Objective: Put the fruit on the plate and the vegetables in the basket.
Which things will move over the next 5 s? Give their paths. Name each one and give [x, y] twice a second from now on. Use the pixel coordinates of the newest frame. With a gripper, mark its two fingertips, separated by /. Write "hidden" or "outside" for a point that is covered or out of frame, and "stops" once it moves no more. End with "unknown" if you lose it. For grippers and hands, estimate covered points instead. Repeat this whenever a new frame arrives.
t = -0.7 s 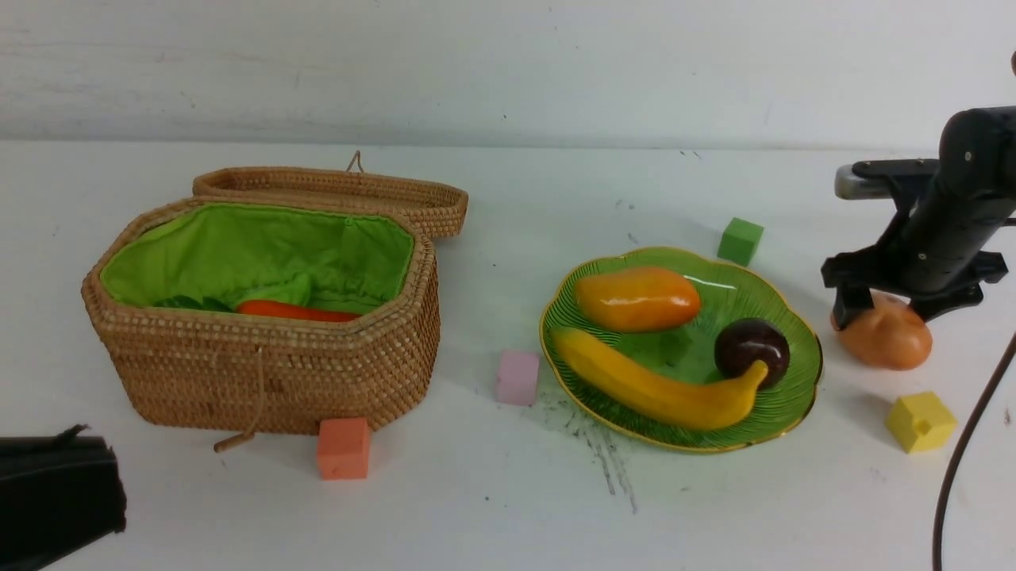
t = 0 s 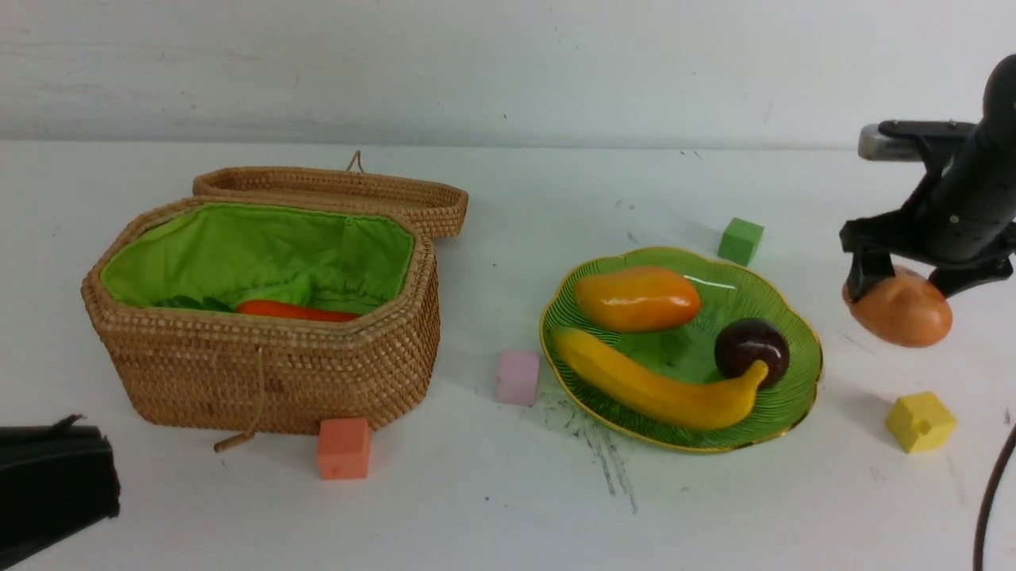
orange-brown potato: [899, 306] [701, 287] [503, 268] [305, 249] [310, 276] [315, 302] [319, 324] stops
robot's left gripper: [90, 463]/[90, 463] outside outside outside outside outside outside outside outside stops
robot's right gripper: [858, 288]/[932, 290] [610, 119]/[681, 120] [252, 143]/[331, 118] [259, 211]/[336, 176] [345, 124]/[392, 102] [778, 220]/[781, 218] [969, 562]/[972, 560] outside outside outside outside

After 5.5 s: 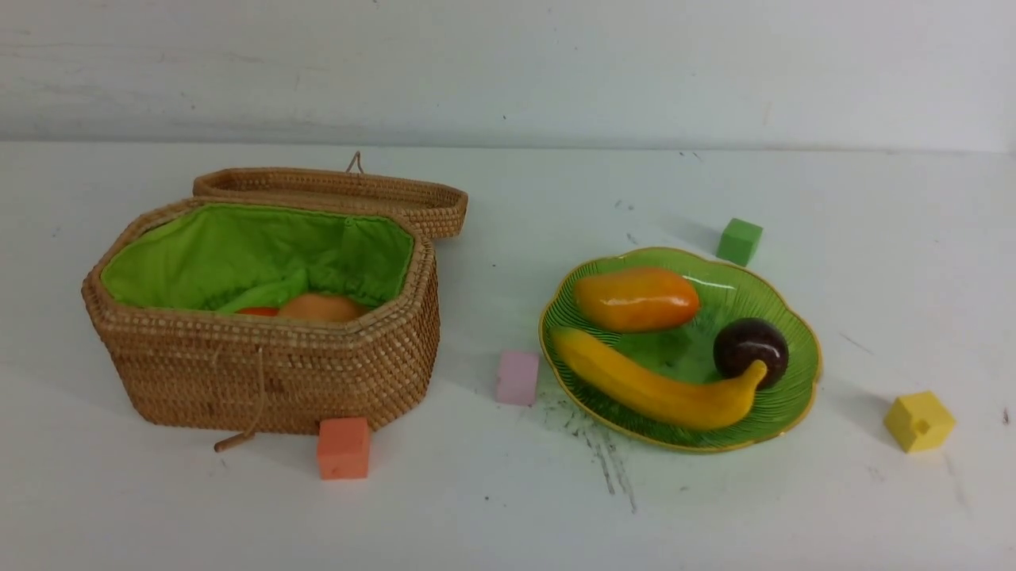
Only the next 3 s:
robot's left gripper: outside outside [45, 564]/[45, 564] outside outside outside outside

